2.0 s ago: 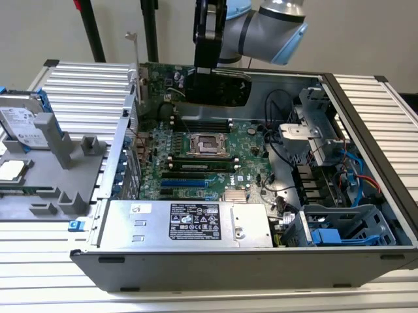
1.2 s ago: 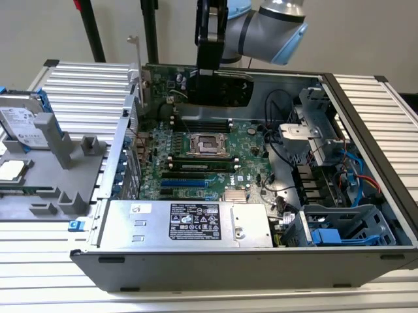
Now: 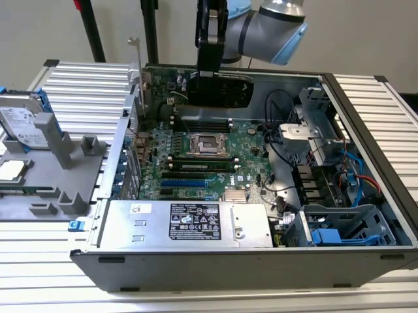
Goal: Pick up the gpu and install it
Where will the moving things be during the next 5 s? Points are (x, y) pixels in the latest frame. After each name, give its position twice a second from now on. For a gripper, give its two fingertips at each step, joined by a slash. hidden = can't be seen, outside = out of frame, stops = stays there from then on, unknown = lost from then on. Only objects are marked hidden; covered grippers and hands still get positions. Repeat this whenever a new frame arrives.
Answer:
graphics card with black cooler: (196, 86) (196, 88) (196, 89) (196, 91) (198, 92) (199, 94) (200, 95) (201, 96) stops
gripper: (203, 84)/(203, 84) (203, 85)/(203, 85) (203, 86)/(203, 86) (204, 87)/(204, 87) (205, 89)/(205, 89) (207, 90)/(207, 90) (208, 92)/(208, 92) (208, 94)/(208, 94) stops

